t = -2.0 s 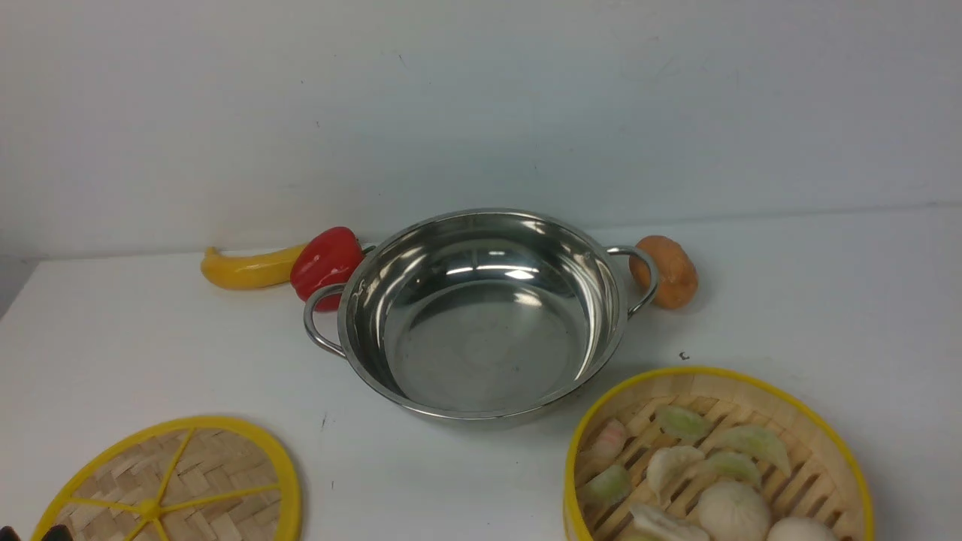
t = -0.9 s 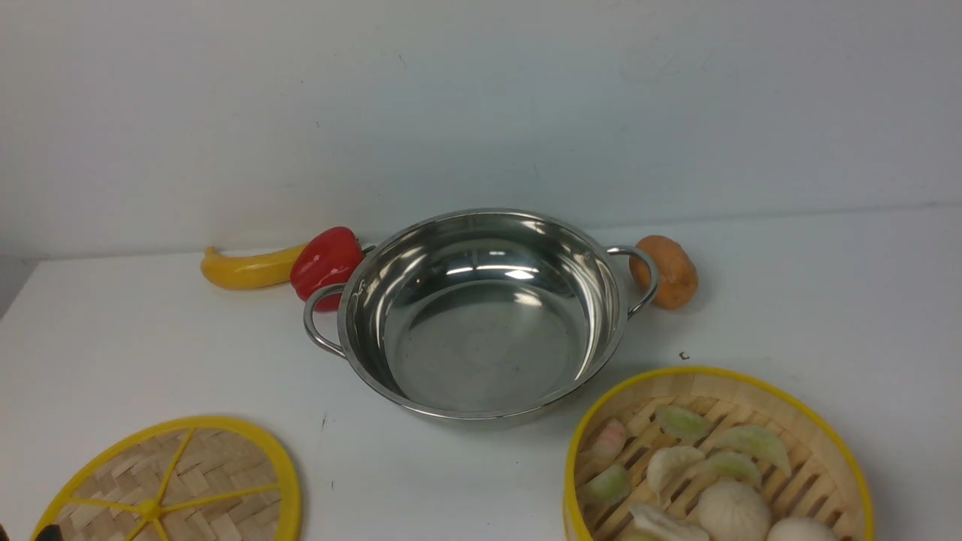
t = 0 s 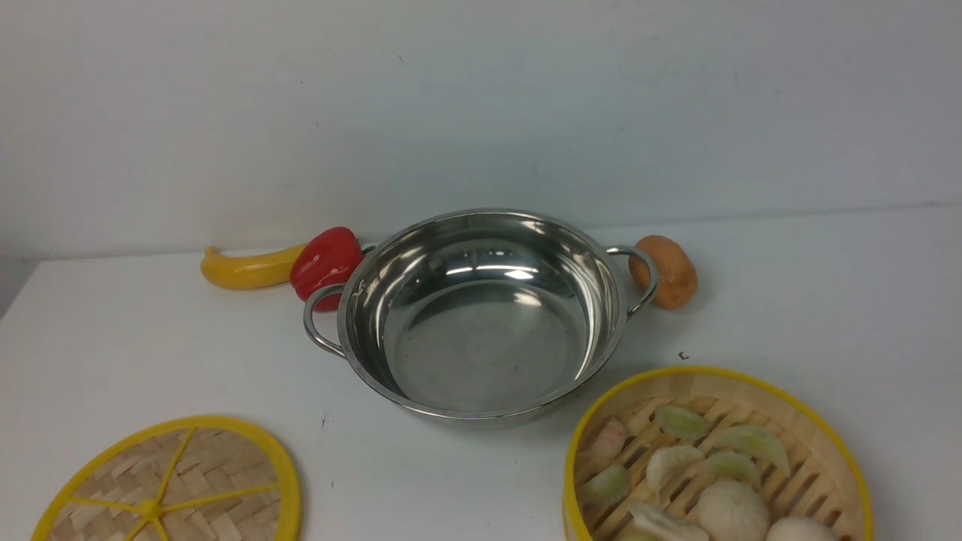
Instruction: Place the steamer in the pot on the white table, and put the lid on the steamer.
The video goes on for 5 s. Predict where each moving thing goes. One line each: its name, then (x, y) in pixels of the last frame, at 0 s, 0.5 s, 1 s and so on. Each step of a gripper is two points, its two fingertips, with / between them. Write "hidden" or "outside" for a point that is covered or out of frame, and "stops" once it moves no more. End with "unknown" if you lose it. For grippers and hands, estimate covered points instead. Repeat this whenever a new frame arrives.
bamboo steamer with dumplings: (719, 487) (719, 487) (719, 487) (720, 487) (719, 455) (645, 320) (461, 267) (476, 298) (484, 308) stops
robot's left gripper: outside outside outside outside outside outside outside outside (70, 539)/(112, 539) (102, 489)/(141, 490) (145, 504)/(180, 505)
robot's right gripper: outside (924, 401)/outside (867, 412)/(899, 411) (826, 448)/(855, 442) (845, 488)/(852, 486) (754, 256)/(760, 255) (552, 218)/(557, 216) (562, 270)/(567, 268) (554, 270)/(584, 261) (623, 20)/(682, 11) (793, 11)/outside

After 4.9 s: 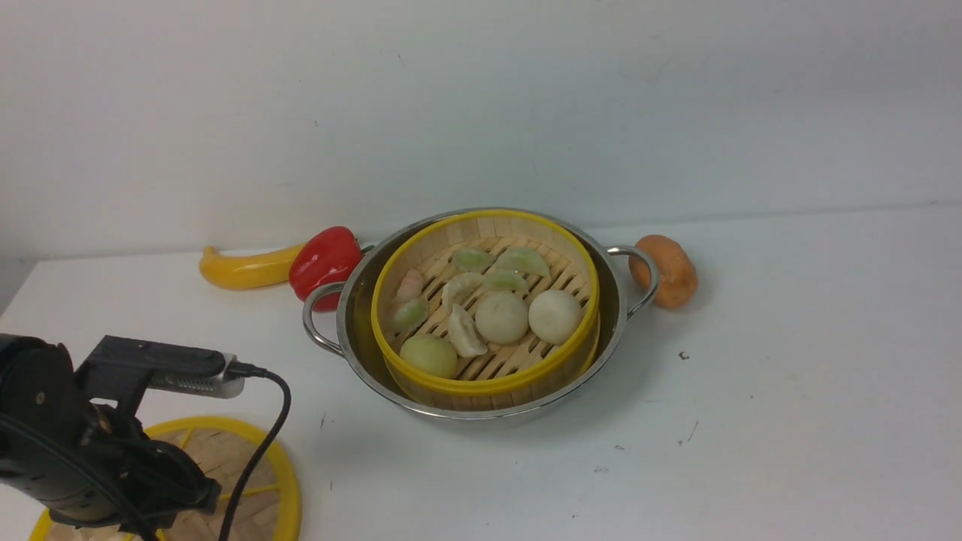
yellow-rimmed woven lid: (158, 514) (158, 514) (158, 514) (245, 395) (343, 303) (423, 299) (486, 295) (484, 293) (479, 295) stops
robot's left gripper: (144, 505)/(179, 506) (114, 499)/(150, 497) (128, 507)/(163, 504) (96, 439)/(116, 438) (388, 247)/(403, 249) (454, 255)/(467, 258) (485, 266)/(497, 270) (477, 263)/(489, 267) (473, 263)/(486, 268) (465, 265)/(478, 269) (471, 272)/(484, 276)
robot's right gripper: outside (818, 47)/(893, 30) (818, 50)/(892, 34) (819, 50)/(894, 34) (826, 50)/(902, 32) (828, 50)/(904, 32) (828, 50)/(904, 31) (828, 50)/(904, 31) (833, 50)/(909, 30) stops

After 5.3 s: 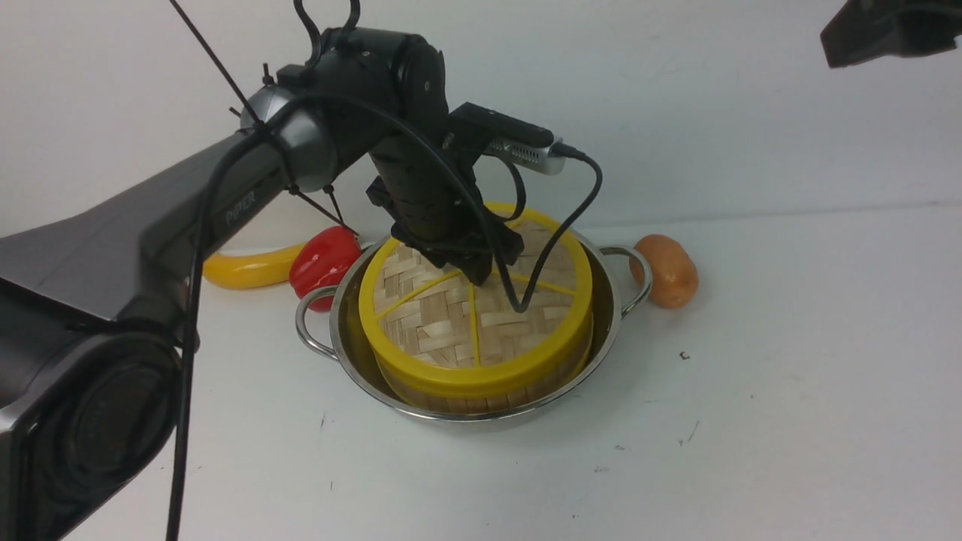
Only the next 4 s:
robot's left gripper: (459, 261)/(495, 273) (266, 37)/(274, 40) (14, 344)/(14, 344) (36, 474)/(40, 474) outside/(6, 493) outside outside stops
robot's right gripper: (836, 50)/(913, 29) (915, 13)/outside outside outside outside outside outside outside outside

